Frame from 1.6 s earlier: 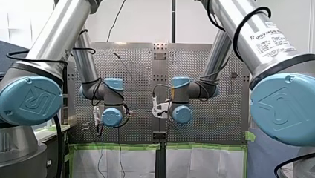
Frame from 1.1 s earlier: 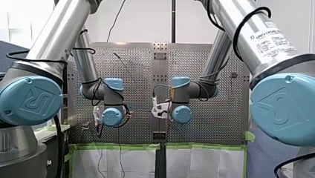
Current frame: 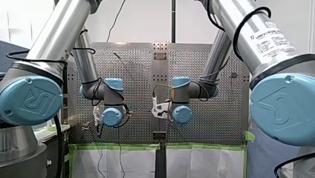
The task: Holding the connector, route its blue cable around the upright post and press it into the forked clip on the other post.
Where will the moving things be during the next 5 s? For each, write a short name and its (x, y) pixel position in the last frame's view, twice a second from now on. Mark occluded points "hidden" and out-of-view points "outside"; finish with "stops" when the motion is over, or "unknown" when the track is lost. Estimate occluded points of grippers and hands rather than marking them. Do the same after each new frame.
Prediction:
blue cable with connector: (126, 118) (126, 118) (126, 118) (126, 118) (125, 120) (122, 123) (115, 126) (111, 121) (106, 111) (102, 100) (101, 93)
robot's left gripper: (124, 109) (124, 109) (124, 109) (124, 109) (124, 109) (121, 115) (114, 127) (112, 121) (112, 107) (114, 88) (110, 75)
robot's right gripper: (169, 105) (169, 105) (169, 105) (169, 105) (167, 120) (167, 122) (167, 122) (161, 125) (165, 100) (163, 85) (158, 78)

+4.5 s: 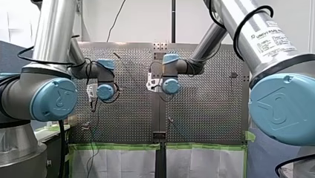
blue cable with connector: (102, 100) (101, 93) (99, 86) (98, 80) (100, 80) (99, 79) (98, 78) (97, 79) (99, 80) (103, 77) (106, 74)
robot's left gripper: (114, 88) (110, 75) (109, 57) (108, 45) (103, 47) (100, 48) (100, 50) (103, 59) (104, 61) (109, 63) (109, 68)
robot's right gripper: (163, 85) (158, 78) (154, 69) (151, 60) (147, 54) (148, 51) (149, 50) (150, 54) (151, 64) (153, 75) (158, 85)

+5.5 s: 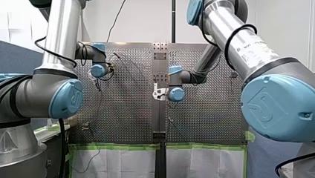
blue cable with connector: (108, 69) (116, 65) (123, 65) (126, 68) (128, 73) (130, 78) (130, 81) (131, 83) (131, 86) (132, 89) (133, 91)
robot's right gripper: (166, 93) (180, 102) (197, 110) (199, 121) (200, 135) (195, 145) (195, 149) (196, 150) (196, 144) (196, 132) (197, 130)

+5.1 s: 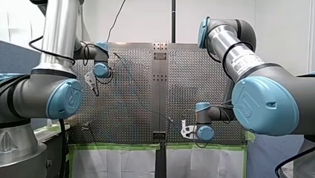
robot's left gripper: (107, 74) (101, 72) (99, 52) (102, 41) (106, 52) (105, 47) (105, 44) (104, 44) (105, 49) (106, 49) (110, 52)

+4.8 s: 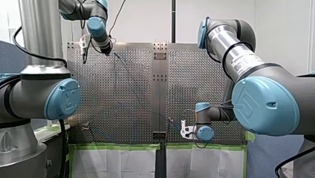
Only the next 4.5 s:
robot's left gripper: (107, 51) (114, 52) (122, 60) (130, 62) (125, 59) (121, 65) (119, 62) (124, 59) (124, 64) (124, 66)

